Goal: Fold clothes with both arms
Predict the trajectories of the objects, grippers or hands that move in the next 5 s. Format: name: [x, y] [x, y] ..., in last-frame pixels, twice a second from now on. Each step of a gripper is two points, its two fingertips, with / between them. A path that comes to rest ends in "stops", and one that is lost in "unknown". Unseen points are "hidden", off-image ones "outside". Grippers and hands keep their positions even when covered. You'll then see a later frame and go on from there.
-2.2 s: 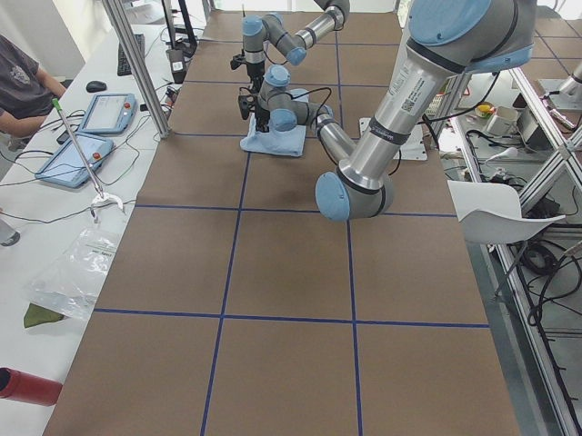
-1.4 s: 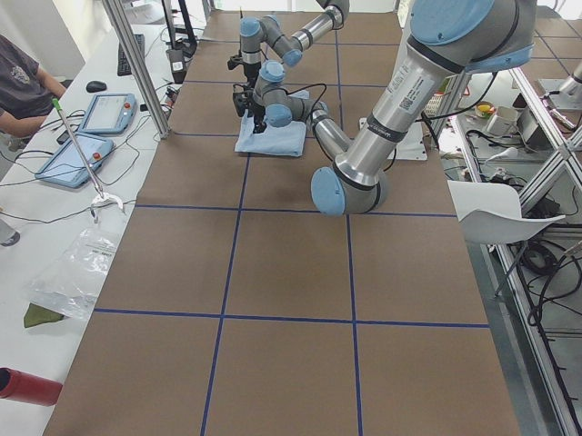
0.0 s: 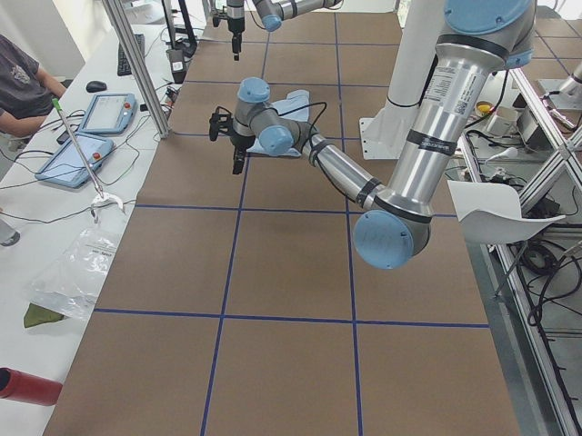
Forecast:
robot's left gripper: [236, 173]/[238, 152] [209, 225]/[220, 203] [212, 279]/[229, 254] [237, 314]/[251, 285] [246, 332]/[258, 302] [253, 329]/[262, 298] [258, 325]/[266, 293] [262, 315]/[268, 283] [261, 311]/[268, 279] stops
robot's right gripper: [237, 63]/[240, 55] [248, 33]/[247, 26] [261, 13]/[260, 7] [269, 9]/[267, 3] [272, 12]/[269, 3] [273, 12]/[273, 3] [280, 10]/[282, 3] [289, 10]/[292, 4] stops

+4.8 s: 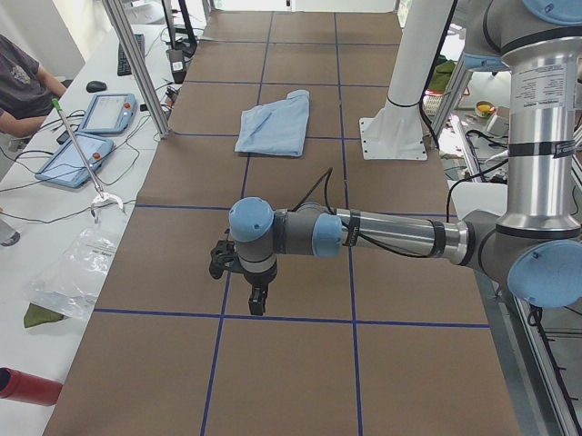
robot's left gripper: [261, 310]/[268, 278] [261, 309]/[268, 277] [263, 304]/[270, 272] [265, 300]/[272, 269] [265, 302]/[272, 270] [268, 308]/[275, 277] [271, 319]/[280, 287] [271, 319]/[280, 287] [270, 318]/[279, 286] [272, 316]/[280, 284] [272, 308]/[276, 275]

